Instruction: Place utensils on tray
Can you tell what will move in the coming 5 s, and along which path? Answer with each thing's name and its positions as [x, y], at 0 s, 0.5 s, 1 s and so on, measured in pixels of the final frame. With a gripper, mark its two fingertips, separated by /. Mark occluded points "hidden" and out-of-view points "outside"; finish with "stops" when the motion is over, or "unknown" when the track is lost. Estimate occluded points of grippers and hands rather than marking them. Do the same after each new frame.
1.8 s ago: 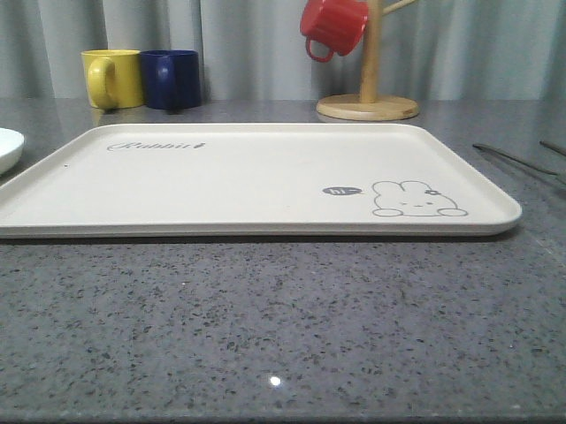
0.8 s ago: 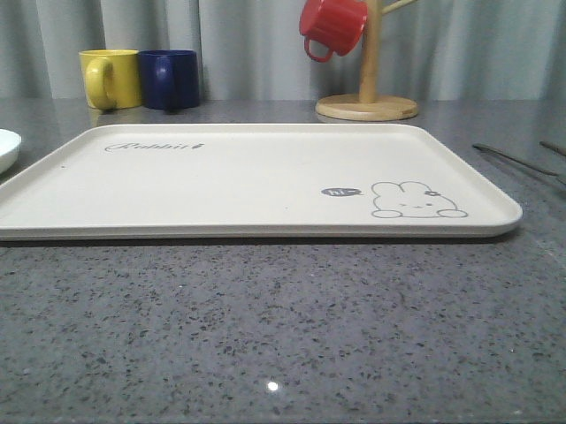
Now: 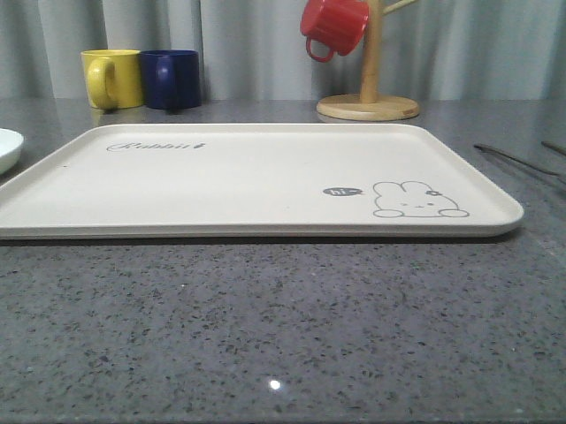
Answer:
white plate: [7, 150] [7, 150] [8, 149] [11, 147] [27, 43] [66, 85] [106, 127] [145, 169] stops
robot's left gripper: outside outside outside outside outside outside outside/[10, 53] outside outside outside outside

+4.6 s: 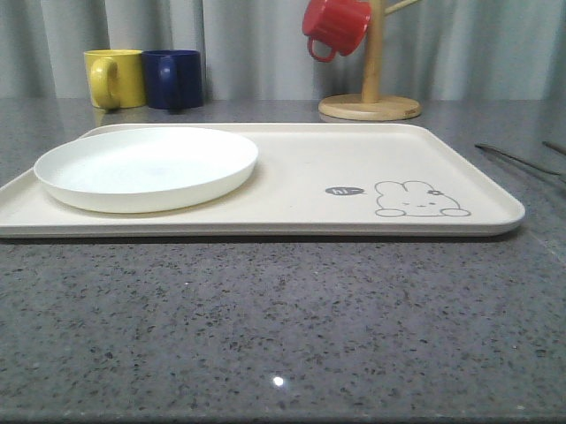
metal fork: [527, 163] [527, 163] [527, 163] [527, 163] [527, 163] [527, 163] [525, 137] [374, 130] [322, 171] [318, 172] [315, 173]
robot's right gripper: outside outside outside outside outside [510, 161]/[554, 162] [505, 131]/[510, 131] [346, 94]/[351, 95] [304, 151]/[308, 152] [298, 148]/[309, 151] [301, 113]/[334, 121]

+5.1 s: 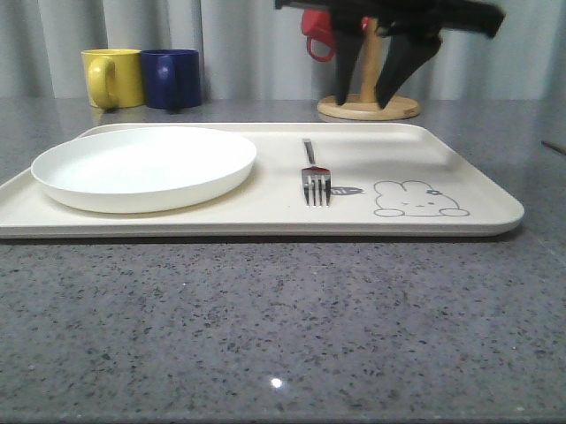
metal chopsticks: [556, 148] [556, 148] [556, 148] [556, 148] [557, 137] [557, 109] [532, 95] [422, 132] [390, 162] [371, 180] [371, 180]
robot's right gripper: [326, 83]/[360, 90] [517, 46]/[558, 42] outside outside outside outside outside [371, 121]/[382, 124] [354, 147]/[366, 150] [366, 104]/[404, 110] outside

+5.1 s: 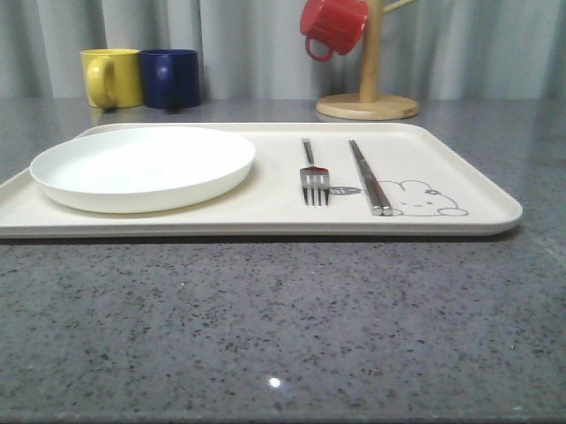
metal spoon: hidden hidden hidden [536, 94] [448, 154] [427, 171] stops
robot's right gripper: outside outside outside outside [402, 128]/[406, 129] [390, 144]/[401, 147] [413, 80]/[427, 82] [537, 24]/[537, 24] outside outside outside

